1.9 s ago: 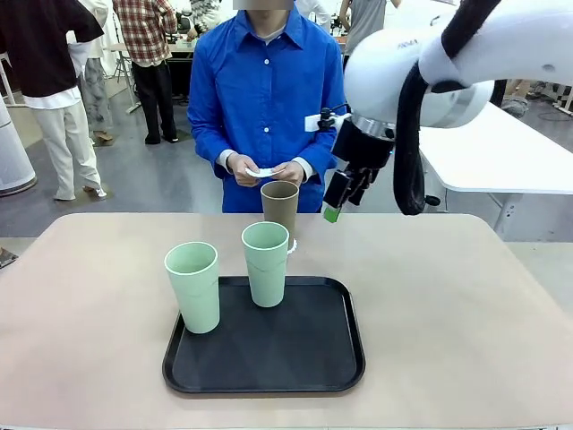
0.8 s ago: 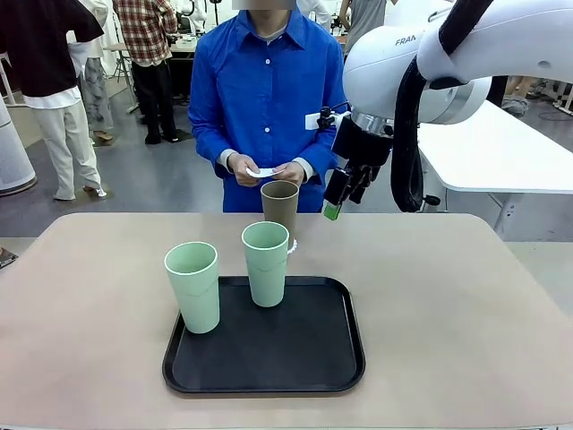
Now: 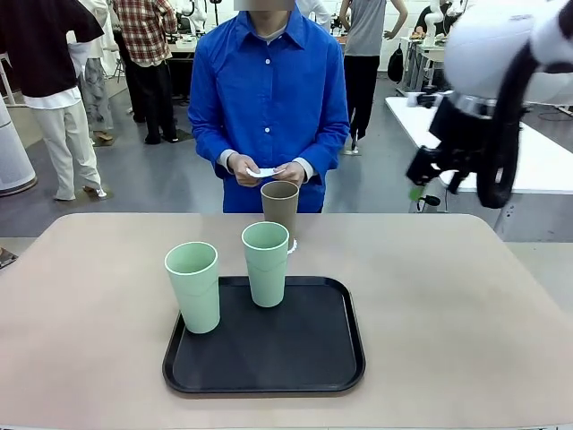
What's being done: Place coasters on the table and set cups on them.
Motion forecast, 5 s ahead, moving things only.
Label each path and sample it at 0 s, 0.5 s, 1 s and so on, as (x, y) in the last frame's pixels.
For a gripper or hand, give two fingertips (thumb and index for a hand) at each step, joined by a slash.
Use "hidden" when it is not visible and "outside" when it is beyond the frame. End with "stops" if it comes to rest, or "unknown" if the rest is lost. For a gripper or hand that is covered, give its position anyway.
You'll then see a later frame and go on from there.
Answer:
white paper coaster: (261, 173) (261, 173) (261, 173) (261, 174) (261, 174) (242, 176) (141, 228) (113, 247) (107, 254) stops
white paper coaster: (265, 172) (265, 172) (266, 173) (266, 173) (266, 174) (268, 172) (273, 167) (271, 167) (268, 168) (260, 169) (252, 170)
hand on the left: (259, 171)/(260, 178) (259, 172)/(260, 179) (259, 172)/(260, 179) (259, 172)/(260, 179) (257, 173)/(259, 180) (235, 173)/(238, 180) (138, 222)/(130, 219) (119, 235)/(101, 228) (124, 236)/(98, 228) (184, 202)/(174, 201) (245, 168)/(249, 175)
hand on the right: (274, 170)/(272, 177) (274, 170)/(273, 177) (275, 170)/(274, 177) (276, 170)/(274, 177) (276, 171)/(274, 178) (275, 171)/(270, 178) (280, 165)/(272, 172) (279, 164)/(271, 171) (276, 165)/(268, 172) (267, 167)/(261, 173) (258, 168)/(255, 175)
robot's left gripper: outside outside outside outside outside outside outside outside outside outside outside/(5, 218)
robot's right gripper: (450, 192)/(414, 198) (491, 206)/(450, 211) (479, 207)/(452, 191) (539, 219)/(536, 177) (562, 232)/(564, 188) (566, 240)/(571, 196) stops

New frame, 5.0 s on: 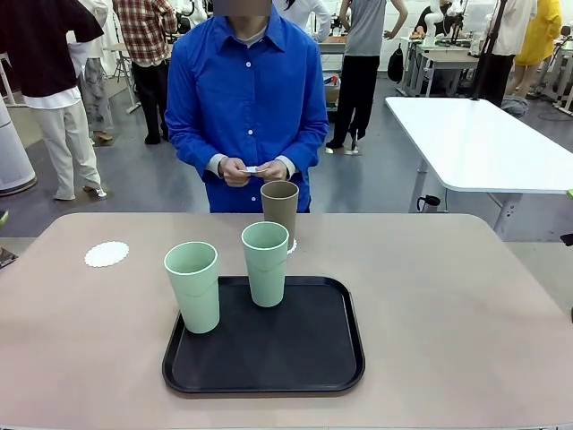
white paper coaster: (252, 170) (256, 170) (260, 169) (263, 169) (265, 170) (267, 170) (269, 171) (271, 172) stops
hand on the left: (245, 168)/(249, 175) (249, 168)/(253, 175) (254, 168)/(256, 175) (257, 168)/(259, 175) (258, 168)/(261, 175) (259, 168)/(262, 176) (260, 170)/(264, 177) (261, 172)/(265, 179) stops
hand on the right: (258, 168)/(255, 175) (262, 168)/(259, 175) (266, 168)/(263, 175) (269, 169)/(267, 175) (271, 169)/(270, 175) (273, 169)/(272, 176) (275, 169)/(274, 176) (275, 171)/(276, 177) stops
robot's left gripper: outside/(5, 218) (43, 179)/(43, 186) (117, 238)/(113, 217) (122, 258)/(121, 237) (126, 251)/(125, 231) (124, 247)/(135, 224) (132, 272)/(150, 248) (143, 276)/(161, 252) (141, 277)/(160, 252) (141, 288)/(163, 264) (155, 290)/(174, 261)

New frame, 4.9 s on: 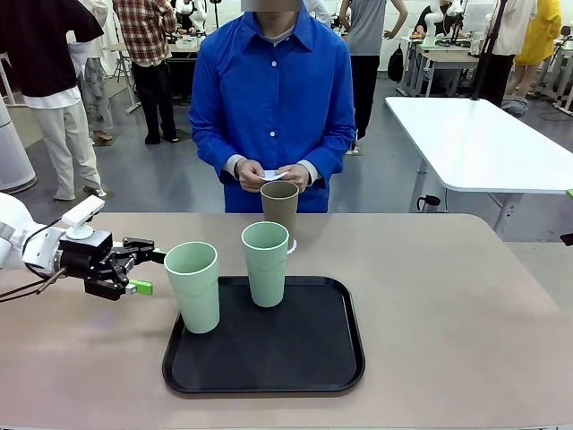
light green cup: (194, 286) (194, 286) (194, 286) (194, 286) (195, 286) (196, 286) (181, 241) (161, 209) (143, 207) (84, 195) (84, 193)
robot's left gripper: (153, 290)/(172, 261) (162, 296)/(181, 267) (175, 299)/(194, 270) (182, 304)/(202, 275) (196, 305)/(211, 284) (199, 304)/(211, 287) (179, 270)/(200, 244) (162, 228)/(184, 202) (144, 228)/(162, 206) (90, 210)/(97, 195) (90, 206)/(96, 191)

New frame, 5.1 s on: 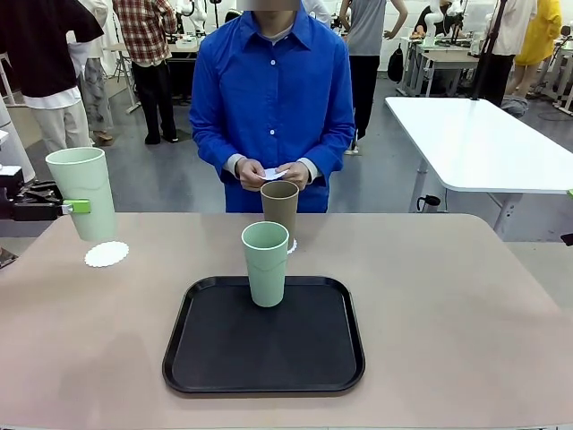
light green cup: (84, 193) (81, 195) (78, 197) (79, 199) (87, 207) (91, 215) (93, 219) (95, 221) stops
robot's left gripper: (90, 207)/(96, 192) (94, 207)/(100, 192) (82, 210)/(88, 196) (82, 210)/(88, 197) (92, 219)/(100, 206) (92, 227)/(101, 213) (96, 231)/(104, 217) (98, 233)/(107, 218) (98, 234)/(108, 220) (98, 236)/(108, 220) (95, 238)/(107, 221)

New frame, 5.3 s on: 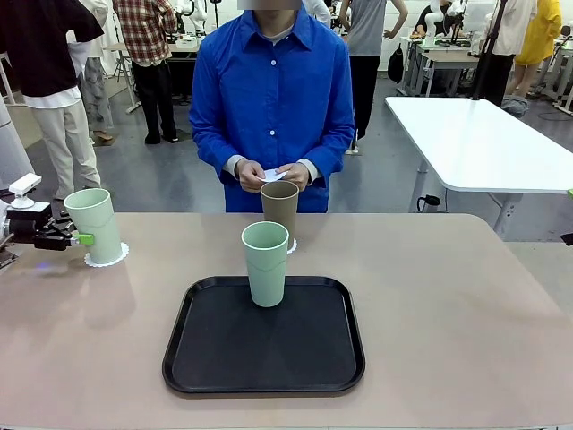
robot's left gripper: (94, 240)/(106, 222) (93, 243)/(106, 225) (90, 244)/(104, 226) (84, 242)/(97, 224) (76, 243)/(89, 224) (50, 237)/(61, 220) (37, 221)/(33, 206) (32, 208)/(21, 194) (61, 203)/(47, 188) stops

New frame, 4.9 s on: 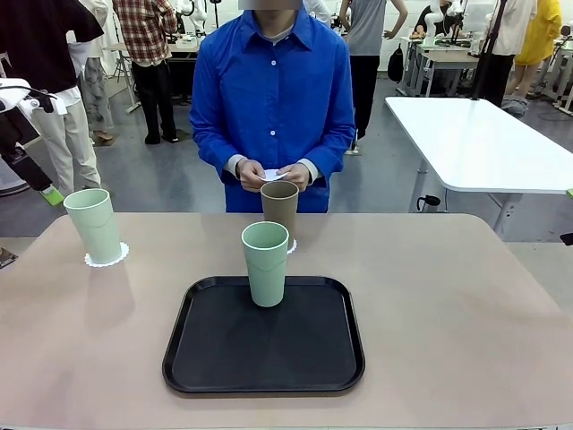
white paper coaster: (273, 175) (272, 174) (271, 173) (270, 172) (269, 172) (269, 172) (272, 174) (311, 188) (424, 241) (449, 261) (449, 262)
hand on the right: (278, 172)/(279, 178) (278, 172)/(278, 178) (278, 171)/(278, 177) (276, 171)/(276, 177) (276, 171)/(276, 177) (276, 172)/(276, 177) (283, 173)/(281, 179) (324, 184)/(322, 189) (425, 232)/(435, 230) (428, 242)/(434, 238) (345, 216)/(346, 221)
robot's left gripper: (57, 202)/(43, 187) (50, 215)/(21, 205) (14, 277)/outside (18, 267)/outside outside outside outside stops

